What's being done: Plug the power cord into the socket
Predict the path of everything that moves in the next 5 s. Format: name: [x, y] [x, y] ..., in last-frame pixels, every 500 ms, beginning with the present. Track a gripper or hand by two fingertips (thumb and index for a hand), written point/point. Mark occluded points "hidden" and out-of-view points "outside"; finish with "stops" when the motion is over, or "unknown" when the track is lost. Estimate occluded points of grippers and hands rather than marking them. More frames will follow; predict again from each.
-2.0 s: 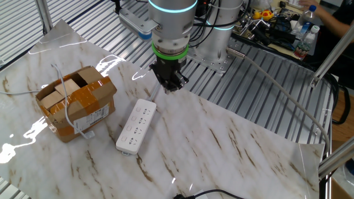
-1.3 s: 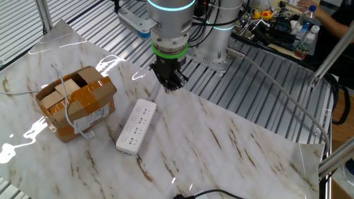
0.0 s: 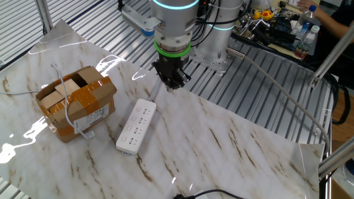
gripper: [171, 89]/[171, 89] [173, 88]/[173, 88] [178, 85]/[178, 85] [180, 83]/[180, 83] [174, 88]/[174, 88] [158, 93]/[158, 93] [150, 100]/[150, 100] [142, 106]/[142, 106] [135, 115]/[136, 111] [130, 119]/[132, 113] [123, 118]/[126, 113]

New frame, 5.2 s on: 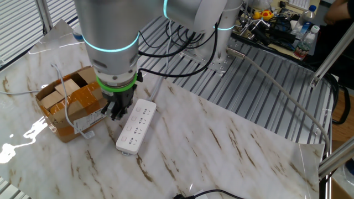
white power cord plug: [89, 135] [89, 135] [89, 135] [89, 135] [84, 125] [75, 107] [75, 113] [74, 120] [75, 124] [81, 121] [85, 122]
human hand: outside outside outside [85, 174]/[82, 161] [89, 135]/[85, 123] [83, 111]/[77, 102] [83, 116]/[78, 109] [84, 122]/[78, 116] [85, 126]/[78, 122] [86, 120]/[76, 121] [90, 123]/[81, 125]
gripper: [120, 117]/[123, 112] [116, 120]/[121, 114] [115, 121]/[122, 111] [114, 123]/[119, 111] [115, 124]/[118, 112] [116, 121]/[117, 109] [115, 123]/[115, 111] [115, 121]/[115, 110] stops

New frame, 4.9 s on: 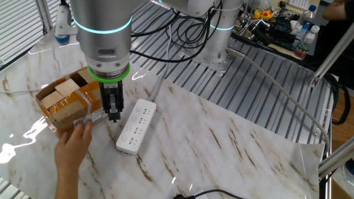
white power cord plug: [82, 122] [97, 125] [103, 127] [103, 127] [103, 127] [103, 127] [103, 127] [103, 127] hidden hidden hidden
human hand: [90, 121]/[80, 123] [94, 131]/[85, 132] [93, 153]/[87, 150] outside outside outside outside outside outside outside outside
gripper: [114, 120]/[113, 108] [114, 120]/[114, 109] [115, 119]/[115, 108] [115, 120]/[115, 108] [116, 119]/[119, 108] [117, 121]/[122, 110] [117, 124]/[124, 114] [110, 127]/[120, 114] [107, 127]/[119, 114] [104, 129]/[115, 115] [103, 130]/[114, 117]

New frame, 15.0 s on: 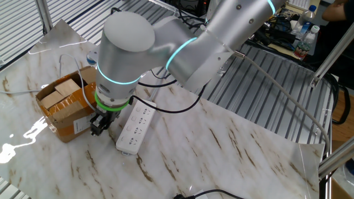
gripper: [98, 132]/[109, 120] [97, 133]/[109, 120] [97, 133]/[108, 120] [96, 132]/[107, 119] [96, 131]/[106, 119] [98, 127]/[102, 122] [99, 126]/[101, 123] [99, 125]/[101, 123] [101, 124]/[103, 122] [106, 123]/[108, 120] [112, 123]/[114, 120]

